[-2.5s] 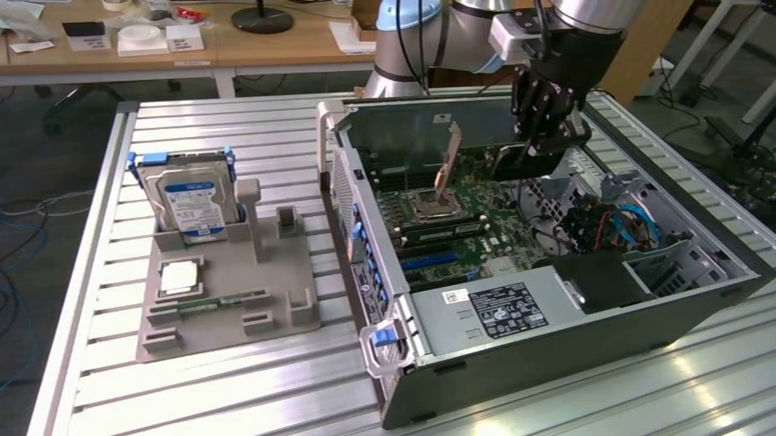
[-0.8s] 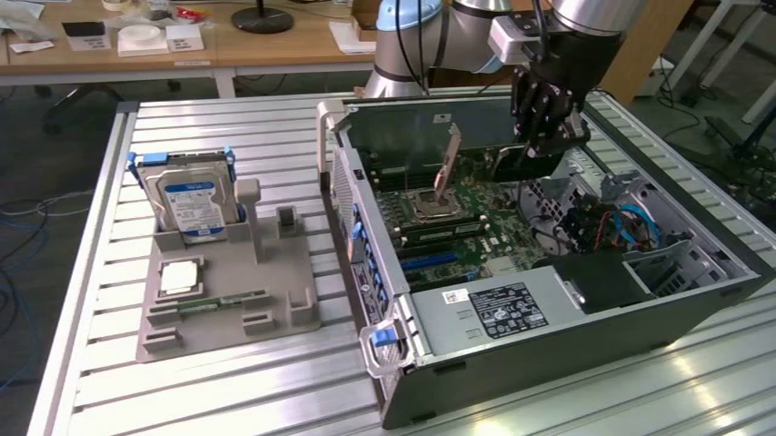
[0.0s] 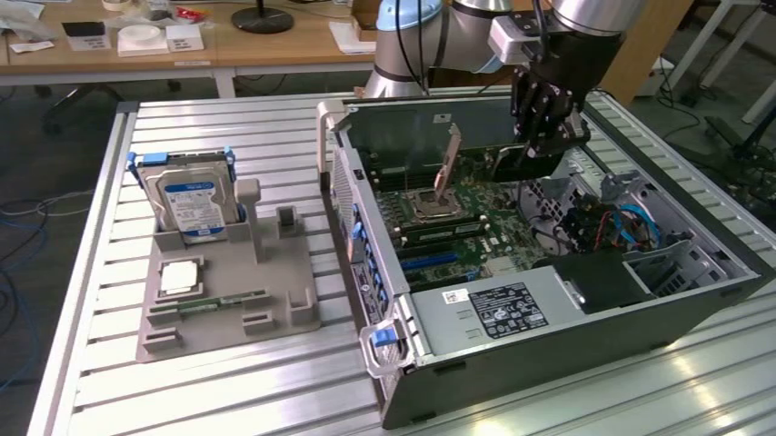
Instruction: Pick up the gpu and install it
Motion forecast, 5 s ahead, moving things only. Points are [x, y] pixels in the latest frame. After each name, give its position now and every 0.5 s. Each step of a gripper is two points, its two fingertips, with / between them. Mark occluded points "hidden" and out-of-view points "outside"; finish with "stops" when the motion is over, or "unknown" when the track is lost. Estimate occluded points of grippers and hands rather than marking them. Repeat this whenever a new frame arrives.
graphics card with metal bracket: [498, 165] [498, 167] [497, 169] [496, 170] [496, 172] [496, 174] [495, 176] [495, 178] stops
gripper: [517, 156]/[522, 165] [517, 156]/[522, 165] [517, 158]/[522, 167] [515, 160]/[521, 170] [516, 163]/[522, 172] [518, 165]/[523, 175] [519, 168]/[524, 178] [518, 169]/[524, 179] stops

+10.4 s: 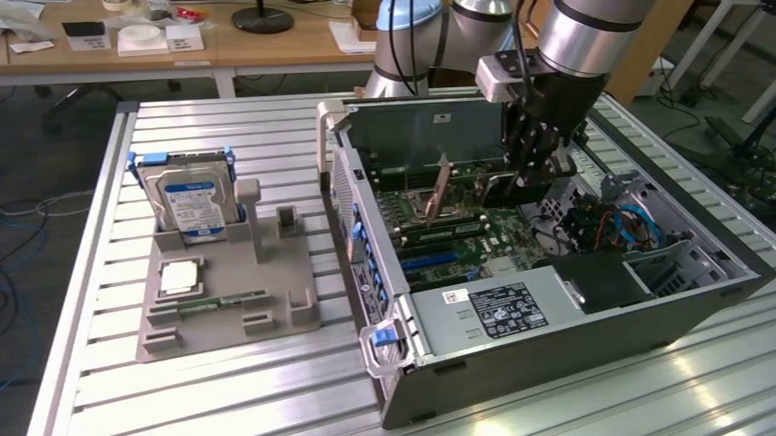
graphics card with metal bracket: [485, 193] [485, 193] [484, 194] [484, 195] [482, 197] [479, 200] [476, 204] [473, 207] [468, 210] [462, 213] [457, 216]
gripper: [507, 183]/[512, 192] [507, 183]/[512, 193] [507, 183]/[512, 193] [507, 185]/[512, 195] [507, 189]/[512, 199] [503, 194]/[508, 204] [499, 196]/[504, 206] [497, 198]/[502, 208] [491, 202]/[496, 212] [485, 206]/[490, 216] [482, 207]/[487, 218]

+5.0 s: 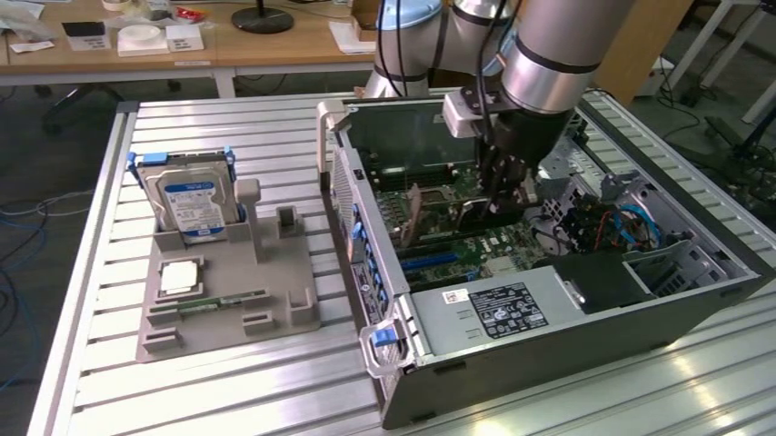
graphics card with metal bracket: [457, 216] [453, 219] [449, 221] [446, 223] [443, 225] [442, 226] stops
gripper: [482, 207]/[487, 218] [476, 210]/[481, 220] [473, 213]/[477, 223] [471, 214]/[476, 224] [466, 218]/[471, 228] [464, 220]/[469, 231] stops

